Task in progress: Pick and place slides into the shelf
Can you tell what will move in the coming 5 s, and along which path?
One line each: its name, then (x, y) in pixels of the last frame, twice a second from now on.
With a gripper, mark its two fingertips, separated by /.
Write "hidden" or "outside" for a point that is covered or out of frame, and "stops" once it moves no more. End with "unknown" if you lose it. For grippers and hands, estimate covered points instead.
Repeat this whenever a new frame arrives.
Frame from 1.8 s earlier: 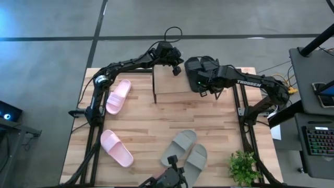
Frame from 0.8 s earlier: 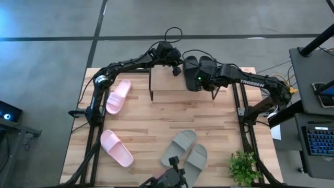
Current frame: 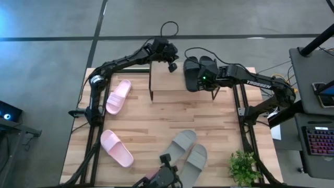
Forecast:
pink slide: (118, 97) (118, 97) (118, 97) (118, 97) (118, 97) (118, 99) (118, 100) (120, 104) (117, 103) (116, 102) (127, 95)
robot's left gripper: (178, 56)/(178, 56) (142, 72)/(142, 72) (121, 81)/(124, 85) (117, 90)/(118, 97) (121, 90)/(120, 96) (120, 91)/(120, 97) (121, 98)/(121, 102) (119, 105)/(120, 108) (115, 105)/(116, 109) (113, 106)/(113, 106) (122, 100)/(122, 100)
robot's right gripper: (207, 82)/(207, 82) (207, 81)/(207, 81) (189, 81)/(189, 81) (180, 90)/(180, 90) stops

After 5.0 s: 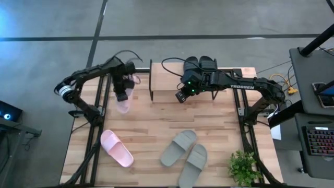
pink slide: (127, 95) (137, 67) (142, 87) (147, 104) (148, 114) (149, 122) (147, 126) (143, 131) (141, 135) (143, 133) (145, 130)
robot's left gripper: (122, 100)/(122, 100) (138, 77)/(138, 77) (138, 94)/(138, 94) (142, 112)/(142, 112) (140, 122)/(140, 122) (142, 130)/(142, 130) (143, 132)/(143, 132) (142, 137)/(142, 140) (130, 142)/(130, 147) (133, 143)/(133, 144) (138, 126)/(138, 127)
robot's right gripper: (180, 93)/(180, 93) (180, 93)/(180, 93) (180, 93)/(180, 93) (179, 97)/(179, 97) (178, 105)/(178, 105) (180, 117)/(180, 117) (182, 129)/(182, 128) (181, 129)/(181, 129) (169, 138)/(169, 138) (158, 136)/(158, 136) (156, 138)/(156, 138)

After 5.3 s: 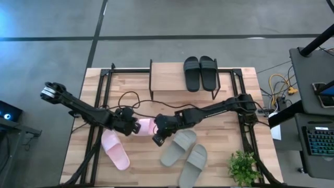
pink slide: (147, 127) (152, 128) (153, 129) (152, 130) (152, 130) (152, 130) (152, 128) (155, 128) (165, 115) (171, 97) (176, 80)
robot's left gripper: (139, 120)/(139, 120) (136, 129)/(136, 129) (143, 116)/(143, 116) (139, 127)/(139, 128) (129, 150)/(129, 150) (127, 160)/(127, 160) stops
robot's right gripper: (156, 136)/(156, 136) (155, 130)/(155, 130) (155, 129)/(156, 129) (154, 130)/(154, 130) (151, 130)/(151, 129) (147, 129)/(146, 121) (153, 124)/(152, 117) (154, 118)/(154, 118) (167, 106)/(167, 106) (184, 70)/(184, 70) (184, 68)/(184, 68)

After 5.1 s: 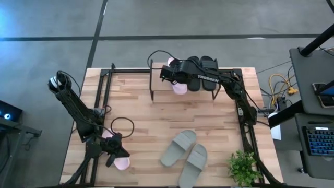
pink slide: (115, 149) (115, 149) (115, 149) (115, 149) (115, 149) (115, 149) (115, 149) (115, 149) (118, 141) (126, 119) (134, 97)
robot's left gripper: (129, 158)/(129, 158) (129, 157)/(129, 157) (129, 157)/(129, 157) (112, 149)/(112, 149) (113, 150)/(113, 150) (112, 167)/(112, 168) (112, 157)/(117, 164) (111, 149)/(117, 155) (108, 141)/(112, 144) (117, 136)/(117, 136) (133, 88)/(133, 88)
robot's right gripper: (185, 68)/(185, 68) (183, 74)/(186, 71) (175, 96)/(180, 91) (175, 120)/(180, 114) (177, 127)/(182, 122) (180, 131)/(184, 124) (180, 129)/(183, 121) (179, 127)/(182, 119) (178, 123)/(182, 116) (179, 117)/(184, 111) (186, 98)/(193, 93)

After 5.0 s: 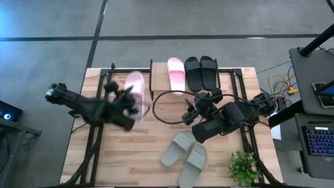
pink slide: (134, 97) (155, 81) (159, 74) stops
robot's left gripper: (133, 88)/(133, 88) (151, 62)/(151, 62) (161, 66)/(161, 66) (161, 64)/(161, 65) (155, 59)/(158, 65) (140, 71)/(144, 77) (126, 81)/(130, 86) (127, 83)/(130, 87) (132, 86)/(135, 92) (134, 94)/(136, 101) (129, 95)/(131, 102)
robot's right gripper: (186, 98)/(193, 93) (186, 91)/(194, 87) (186, 90)/(193, 86) (186, 89)/(193, 85) (185, 91)/(192, 87) (177, 78)/(179, 77) (167, 75)/(167, 75) (168, 70)/(168, 70) (187, 111)/(188, 111) (189, 148)/(193, 142) (183, 148)/(188, 143)

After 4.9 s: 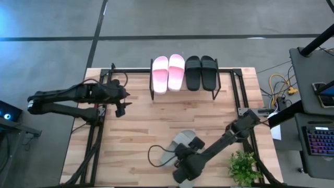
gray slide: (178, 148) (181, 147) (180, 133) (178, 120) (178, 119) (178, 126) stops
robot's right gripper: (184, 150)/(189, 144) (183, 139)/(187, 135) (180, 114)/(180, 113) (183, 104)/(185, 101) (179, 112)/(181, 107) (180, 121)/(183, 116) (179, 123)/(181, 118) (191, 157)/(194, 152) (197, 169)/(197, 168) (196, 171)/(199, 164) (197, 161)/(199, 157)

